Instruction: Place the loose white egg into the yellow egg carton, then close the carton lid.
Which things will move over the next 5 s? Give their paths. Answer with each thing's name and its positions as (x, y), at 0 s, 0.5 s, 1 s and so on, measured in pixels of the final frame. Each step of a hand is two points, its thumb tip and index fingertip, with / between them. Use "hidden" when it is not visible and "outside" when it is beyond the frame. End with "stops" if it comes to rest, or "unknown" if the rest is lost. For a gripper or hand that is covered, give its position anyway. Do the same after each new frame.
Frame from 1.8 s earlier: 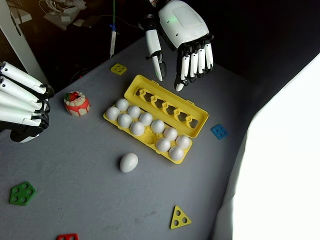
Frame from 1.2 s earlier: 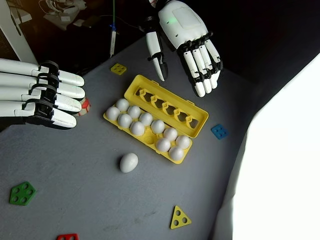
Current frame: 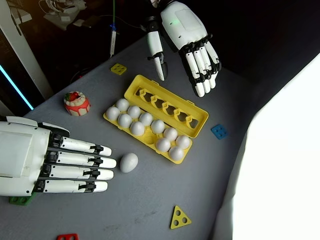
left robot hand: (70, 134)/(111, 152) (78, 149)/(112, 167) (107, 147)/(142, 164) (125, 146)/(155, 164) (123, 150)/(151, 167) (122, 151)/(150, 168) (118, 155)/(146, 168) (112, 160)/(142, 169) (112, 162)/(138, 161) (113, 165)/(137, 163) (115, 166)/(138, 161)
right robot hand: (163, 80)/(202, 97) (166, 82)/(202, 97) (163, 83)/(197, 99) (162, 85)/(193, 101) (166, 84)/(197, 99) (163, 85)/(194, 102) stops

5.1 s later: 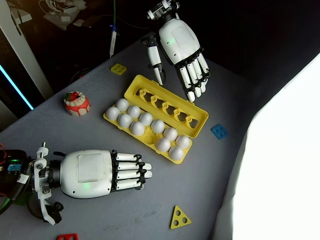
left robot hand: (116, 166)/(138, 160) (117, 161)/(137, 155) (119, 166)/(138, 161) (119, 166)/(138, 161) (120, 165)/(139, 160) (121, 163)/(140, 159) (126, 159)/(143, 154) (142, 142)/(158, 137) (147, 132)/(163, 127) (152, 124)/(168, 118) (153, 121)/(170, 115)

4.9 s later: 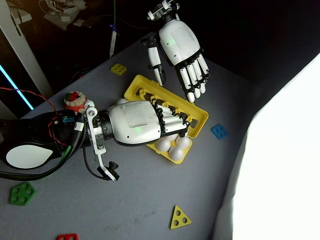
left robot hand: (154, 119)/(170, 113) (150, 127)/(168, 121) (150, 128)/(169, 123) (149, 127)/(173, 122) (143, 125)/(181, 126) (110, 149)/(160, 165) (78, 150)/(132, 176) (69, 138)/(123, 166) (72, 131)/(124, 157) stops
right robot hand: (162, 86)/(192, 103) (162, 86)/(192, 103) (161, 86)/(192, 103) (161, 86)/(191, 103) (164, 86)/(194, 103) (168, 86)/(200, 101) (178, 86)/(203, 99) (182, 88)/(194, 98) (180, 90)/(185, 99) (179, 94)/(181, 101) (177, 97)/(178, 104)

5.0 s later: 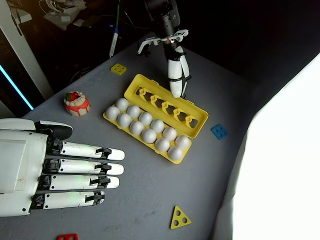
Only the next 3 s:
yellow egg carton lid: (166, 106) (165, 104) (157, 110) (150, 120) (148, 127) stops
right robot hand: (177, 97)/(178, 104) (179, 97)/(181, 104) (172, 97)/(174, 110) (149, 99)/(153, 116) (125, 105)/(133, 122) (122, 108)/(132, 125) (132, 105)/(146, 123)

